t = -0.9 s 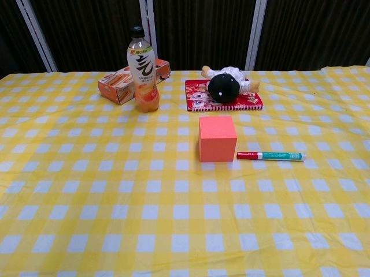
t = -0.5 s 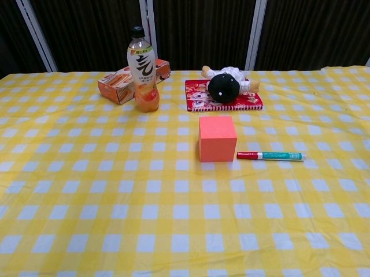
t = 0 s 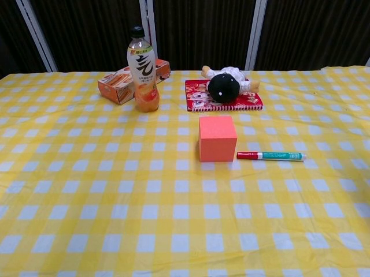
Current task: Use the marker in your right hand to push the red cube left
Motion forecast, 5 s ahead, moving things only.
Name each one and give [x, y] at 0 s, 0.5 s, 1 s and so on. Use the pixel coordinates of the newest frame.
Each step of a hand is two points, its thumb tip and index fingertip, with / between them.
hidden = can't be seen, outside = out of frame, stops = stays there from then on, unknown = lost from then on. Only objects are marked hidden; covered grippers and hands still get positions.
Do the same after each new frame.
red cube: [217, 139] [217, 139] [217, 139] [217, 139] [217, 139] [217, 139] [214, 137] [207, 137] [185, 136] [182, 136] [169, 135]
green marker with red cap: [271, 156] [271, 156] [271, 156] [271, 156] [271, 156] [272, 155] [265, 145] [258, 143] [235, 145] [251, 140] [227, 133]
right robot hand: outside [301, 155]/[287, 124] [282, 155]/[275, 132] [282, 156]/[277, 140] [279, 166]/[276, 149] [279, 158]/[277, 152] [274, 148]/[272, 143] [266, 147]/[264, 141] [243, 148]/[241, 142] [259, 143]/[257, 137] [234, 137]/[233, 131]

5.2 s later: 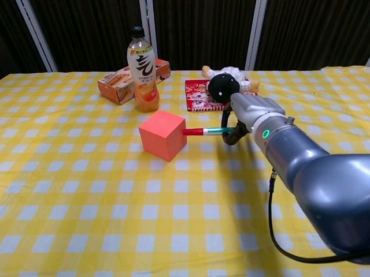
red cube: [163, 135] [143, 138] [143, 138] [140, 138] [127, 140] [113, 144] stops
green marker with red cap: [217, 131] [195, 138] [222, 132] [210, 131] [177, 139] [156, 145] [185, 135] [248, 127] [296, 138] [297, 149] [295, 152]
right robot hand: [224, 134]/[224, 129] [202, 141]/[201, 136] [229, 135]/[228, 129] [218, 134]/[217, 128] [185, 142]/[184, 136] [165, 148]/[164, 141] [194, 138]/[192, 132] [257, 129]/[254, 123] [306, 141]/[303, 135] [315, 144]/[306, 121] outside

